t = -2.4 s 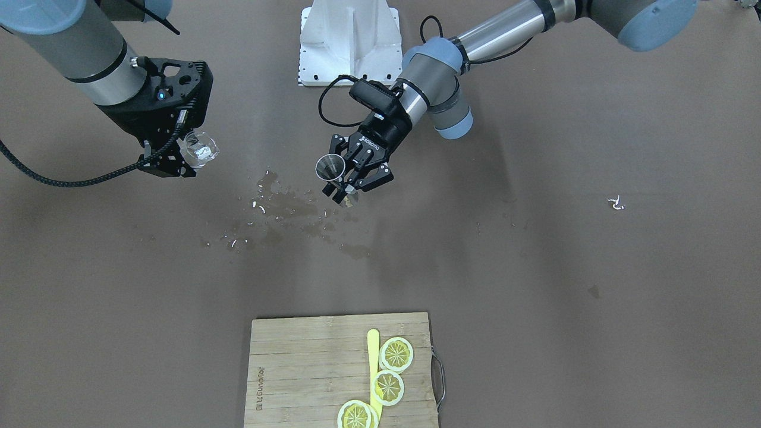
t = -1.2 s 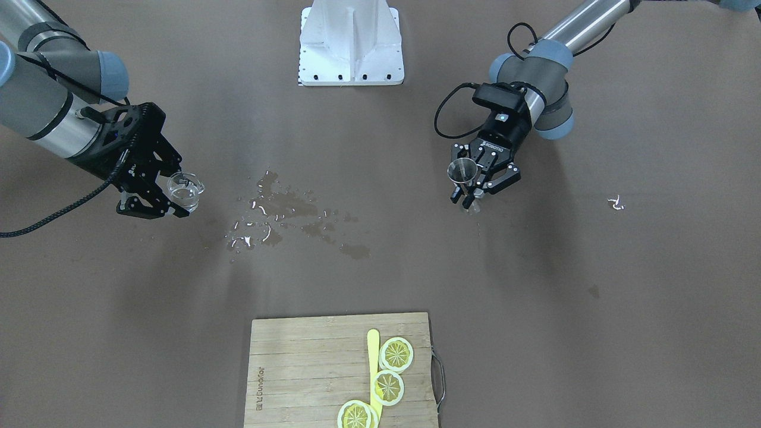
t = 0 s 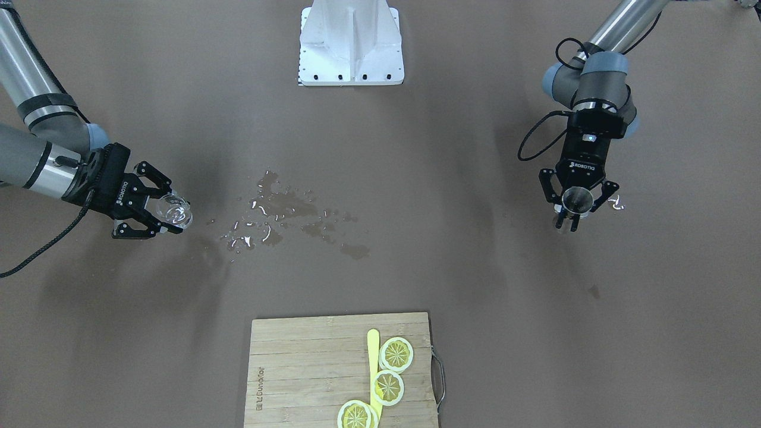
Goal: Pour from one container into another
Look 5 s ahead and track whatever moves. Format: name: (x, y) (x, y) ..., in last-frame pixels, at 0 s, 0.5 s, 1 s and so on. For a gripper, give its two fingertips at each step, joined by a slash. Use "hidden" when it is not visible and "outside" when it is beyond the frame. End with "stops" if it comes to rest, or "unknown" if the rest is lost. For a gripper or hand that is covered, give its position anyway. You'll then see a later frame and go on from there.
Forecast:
small clear glass cup: (174, 213) (176, 211) (179, 210) (183, 210) (186, 210) stops
steel jigger: (571, 208) (597, 199) (617, 195) (634, 194) (651, 194) (648, 193) (642, 192) (638, 193) (635, 194) stops
robot's left gripper: (574, 231)/(562, 228) (592, 222)/(581, 221) (637, 209)/(627, 211) (654, 206)/(645, 209) (663, 208)/(655, 212) (658, 207)/(650, 211) (653, 206)/(646, 209) (648, 205)/(641, 209) (645, 205)/(637, 209) (648, 202)/(632, 209) (659, 190)/(625, 204)
robot's right gripper: (187, 208)/(181, 231) (187, 206)/(183, 227) (189, 202)/(186, 222) (191, 201)/(188, 221) (197, 205)/(194, 224) (201, 207)/(197, 228) (199, 199)/(192, 234) (200, 197)/(193, 235) (200, 195)/(193, 233) (196, 189)/(188, 229) (176, 202)/(162, 245)

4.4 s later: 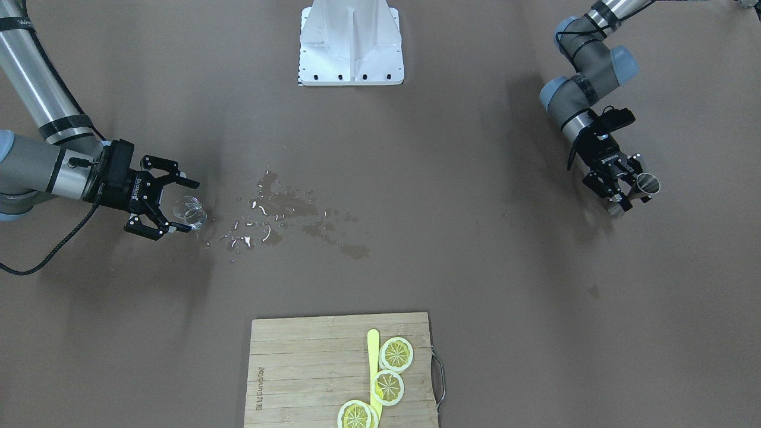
robot's left gripper: (646, 203)/(633, 209) (657, 192)/(623, 205) (657, 171)/(621, 183) (665, 146)/(625, 156) (637, 133)/(592, 145) (576, 138)/(525, 152) (575, 176)/(521, 180) (677, 237)/(616, 221) outside/(751, 233) outside outside
robot's right gripper: (198, 189)/(190, 229) (179, 199)/(166, 242) (165, 223)/(143, 268) (149, 249)/(116, 291) (69, 269)/(17, 301) outside outside outside outside stops

